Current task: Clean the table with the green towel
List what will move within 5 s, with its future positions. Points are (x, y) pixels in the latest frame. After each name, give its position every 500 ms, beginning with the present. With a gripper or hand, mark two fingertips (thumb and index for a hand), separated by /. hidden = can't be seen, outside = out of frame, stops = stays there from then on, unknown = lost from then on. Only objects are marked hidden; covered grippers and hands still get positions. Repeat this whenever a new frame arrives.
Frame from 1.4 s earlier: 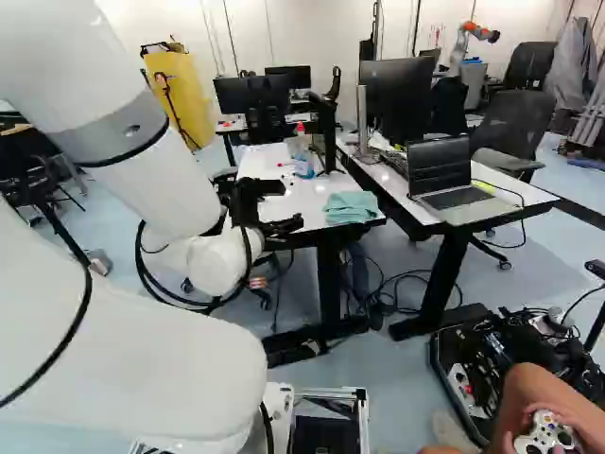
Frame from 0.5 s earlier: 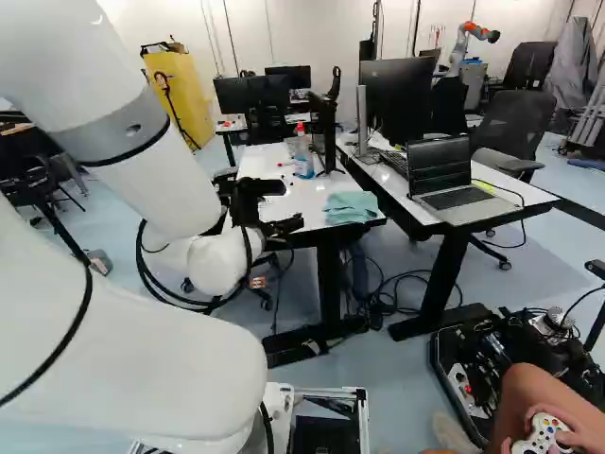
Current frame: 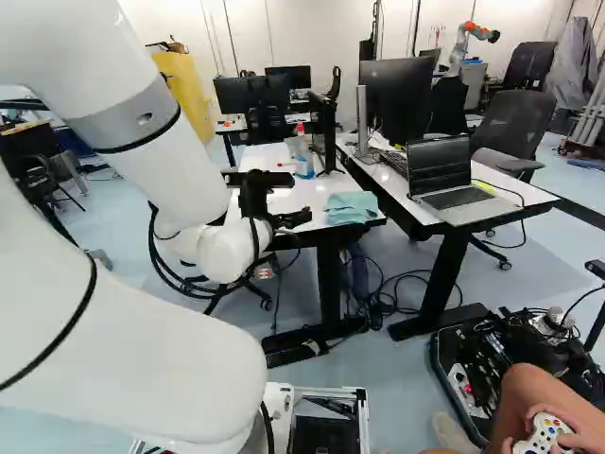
robot's right gripper: (268, 210)/(309, 211) (282, 195)/(322, 198) (297, 184)/(337, 187) (311, 181)/(350, 185) (324, 183)/(361, 188) (335, 186)/(372, 192) (341, 187)/(377, 192) (339, 192)/(376, 197) (338, 196)/(374, 202) (337, 200)/(372, 205) (336, 202)/(371, 208)

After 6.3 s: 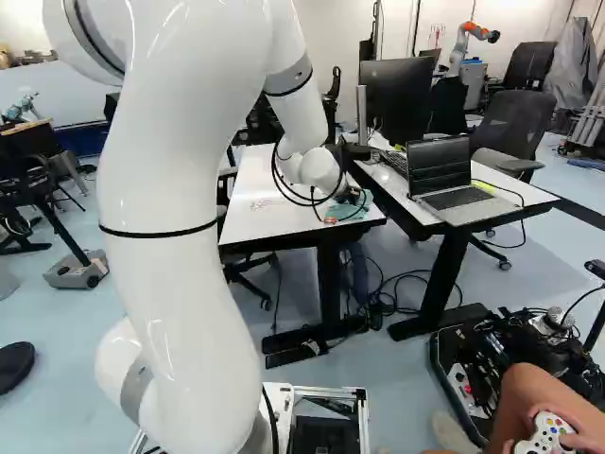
green towel: (348, 205) (346, 200) (337, 190) (323, 188) (308, 187) (296, 185) (290, 185) (284, 185) (283, 191) (282, 195) (283, 197)
robot's right gripper: (351, 206)/(357, 207) (349, 198)/(356, 199) (340, 186)/(346, 186) (325, 181)/(331, 181) (311, 181)/(317, 181) (298, 180)/(304, 180) (291, 179)/(297, 178) (288, 179)/(294, 179) (285, 185)/(290, 184) (285, 190)/(290, 190) (285, 190)/(290, 190)

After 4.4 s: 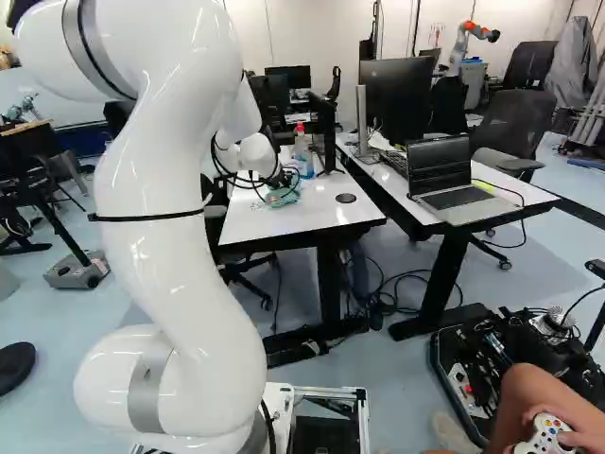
green towel: (282, 195) (283, 197) (283, 197) (283, 198) (283, 199) (283, 199) (280, 198) (276, 198) (270, 198) (258, 199) (249, 203)
hand on the left: (509, 452)/(511, 446) (506, 452)/(502, 437) (506, 452)/(503, 437) (506, 452)/(504, 438) (506, 452)/(504, 438) (506, 452)/(505, 438) (507, 452)/(506, 437) (508, 452)/(508, 437) stops
robot's right gripper: (285, 189)/(290, 189) (285, 190)/(290, 190) (285, 192)/(291, 191) (285, 194)/(291, 193) (285, 195)/(291, 195) (285, 197)/(291, 197) (285, 197)/(291, 197) (283, 196)/(288, 196) (272, 196)/(277, 195) (260, 197)/(265, 196) (250, 202)/(256, 201)

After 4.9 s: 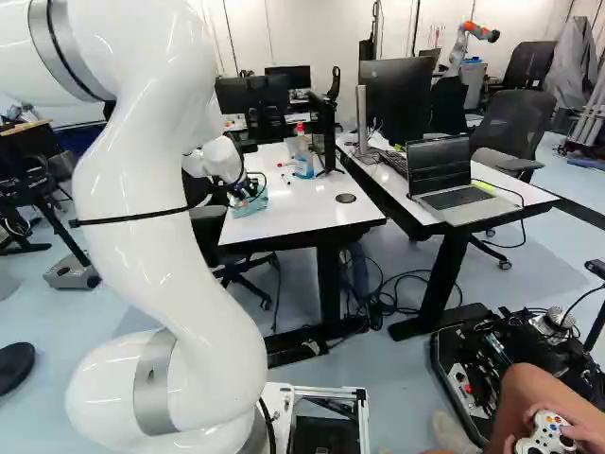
green towel: (249, 202) (253, 206) (262, 209) (267, 206) (267, 201) (262, 198) (252, 200) (248, 205) (254, 209) (265, 210) (264, 210)
robot's right gripper: (251, 201)/(257, 200) (253, 206)/(259, 205) (264, 207)/(270, 206) (275, 205)/(281, 204) (273, 199)/(278, 198) (264, 196)/(270, 195) (252, 197)/(258, 197) (249, 203)/(255, 202) (257, 207)/(262, 206) (267, 208)/(273, 207) (267, 204)/(273, 204)

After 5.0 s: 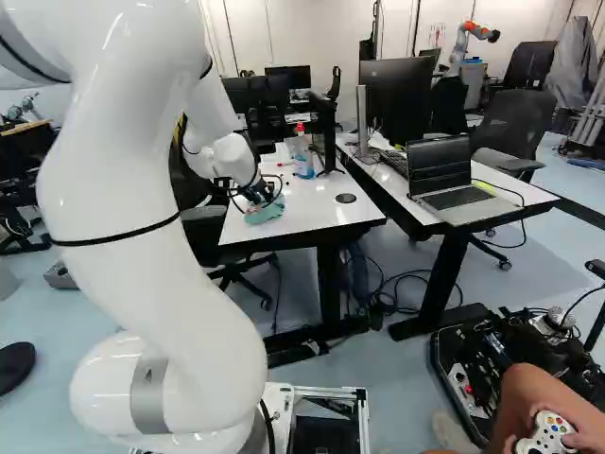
green towel: (264, 210) (254, 213) (245, 218) (240, 220) (249, 212) (260, 203) (271, 196) (276, 197) (278, 198) stops
robot's right gripper: (267, 204)/(273, 204) (259, 207)/(265, 207) (246, 216)/(253, 215) (242, 218)/(249, 217) (252, 210)/(258, 209) (264, 198)/(271, 197) (276, 190)/(282, 190) (279, 191)/(285, 191) (282, 192)/(288, 192) (283, 194)/(288, 193) (283, 198)/(288, 198)

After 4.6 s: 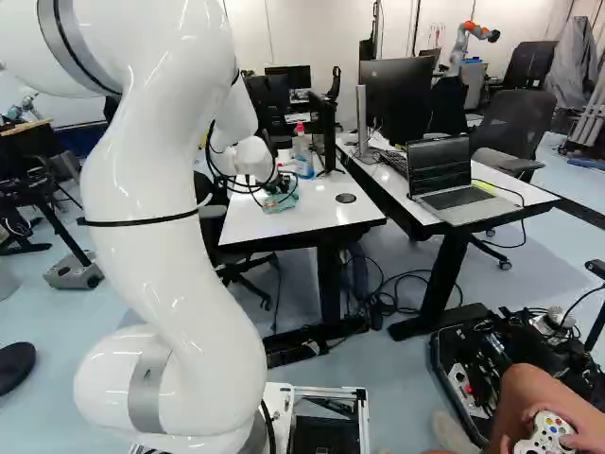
green towel: (280, 200) (280, 201) (280, 202) (279, 202) (272, 202) (266, 201) (259, 201) (252, 206) (258, 209) (270, 209) (283, 207)
robot's right gripper: (283, 194)/(288, 194) (283, 199)/(288, 199) (283, 201)/(288, 201) (283, 201)/(288, 200) (281, 200)/(287, 199) (271, 198)/(277, 197) (259, 199)/(265, 198) (253, 204)/(259, 203) (261, 208)/(267, 207) (274, 208)/(280, 208) (285, 205)/(291, 205)

